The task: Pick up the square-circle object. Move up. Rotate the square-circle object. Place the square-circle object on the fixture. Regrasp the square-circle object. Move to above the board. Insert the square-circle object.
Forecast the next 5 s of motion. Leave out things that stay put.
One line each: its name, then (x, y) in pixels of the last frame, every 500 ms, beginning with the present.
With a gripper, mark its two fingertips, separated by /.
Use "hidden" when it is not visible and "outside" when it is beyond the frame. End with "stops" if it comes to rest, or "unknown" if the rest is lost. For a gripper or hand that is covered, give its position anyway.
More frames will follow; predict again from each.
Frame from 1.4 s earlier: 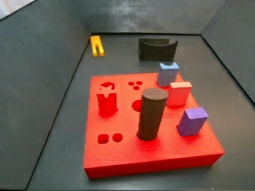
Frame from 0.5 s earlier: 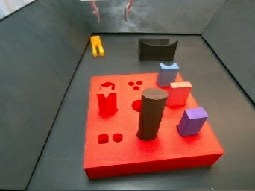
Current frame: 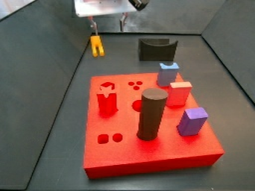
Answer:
yellow two-pronged square-circle object: (97, 45) (99, 45) (100, 45) (101, 45) (101, 46) (101, 44) (101, 36) (110, 24) (113, 22) (115, 22) (118, 23)
gripper: (121, 31)/(100, 35) (115, 42)/(94, 45) (113, 49)/(92, 52) (107, 50)/(98, 51) (107, 51)/(98, 52) (109, 50)/(99, 51) (108, 40)/(98, 42) (119, 25)/(109, 27) (118, 27)/(108, 27) (117, 28)/(108, 26) (116, 28)/(109, 26)

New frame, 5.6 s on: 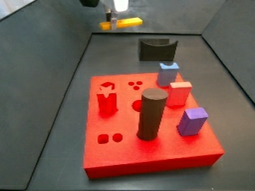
yellow two-pronged square-circle object: (122, 24) (122, 25) (122, 27) (122, 29) (119, 30) (116, 31) (112, 32) (111, 40) (112, 50) (113, 53) (113, 54)
gripper: (115, 29)/(111, 25) (113, 29)/(112, 25) (111, 29)/(114, 25) (109, 29)/(116, 25) (108, 28)/(117, 26) (108, 28)/(118, 26) (108, 27)/(118, 27) (108, 36)/(117, 36) (108, 46)/(118, 46) (103, 47)/(124, 46) (102, 34)/(125, 33)

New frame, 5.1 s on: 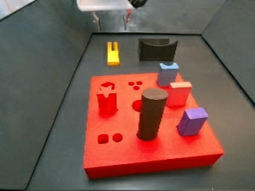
gripper: (102, 31)/(125, 30) (101, 27)/(123, 24) (102, 29)/(122, 24) (105, 30)/(119, 23) (108, 31)/(116, 23) (112, 31)/(113, 22) (116, 31)/(109, 23) (120, 30)/(105, 24) (122, 29)/(103, 25) (124, 27)/(101, 26) (123, 28)/(101, 28)

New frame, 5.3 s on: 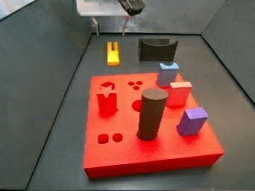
yellow two-pronged square-circle object: (113, 54) (113, 54) (111, 53) (110, 40) (109, 27) (108, 11) (115, 2) hidden hidden (155, 1) (156, 1)
gripper: (123, 34)/(101, 35) (123, 46)/(102, 46) (118, 49)/(109, 49) (118, 38)/(108, 38) (118, 25)/(108, 25) (117, 9)/(106, 10) outside outside outside outside/(145, 0) (161, 2)/(149, 2)

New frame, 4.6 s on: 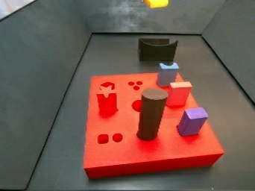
yellow two-pronged square-circle object: (155, 1) (156, 0) (159, 1) (160, 15) (159, 30) (158, 44) stops
gripper: (158, 1)/(145, 3) (162, 2)/(151, 2) (166, 3)/(154, 2) (163, 23)/(152, 24) (162, 42)/(152, 42) (166, 48)/(148, 48) (171, 36)/(148, 36) (174, 20)/(149, 20) (161, 21)/(136, 21) (146, 21)/(121, 22) (139, 34)/(114, 32)

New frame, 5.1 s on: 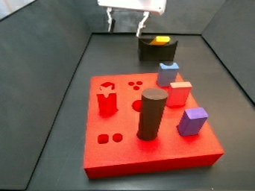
yellow two-pronged square-circle object: (158, 44) (158, 44) (158, 44) (158, 44) (158, 44) (158, 44) (158, 44) (158, 44) (158, 44) (159, 40) (163, 23)
gripper: (138, 37)/(114, 34) (135, 45)/(116, 36) (132, 46)/(120, 32) (130, 47)/(125, 28) (127, 48)/(127, 26) (132, 47)/(133, 25) (143, 47)/(143, 25) (153, 48)/(152, 26) (160, 48)/(160, 26) (163, 38)/(163, 25) (168, 21)/(167, 11)

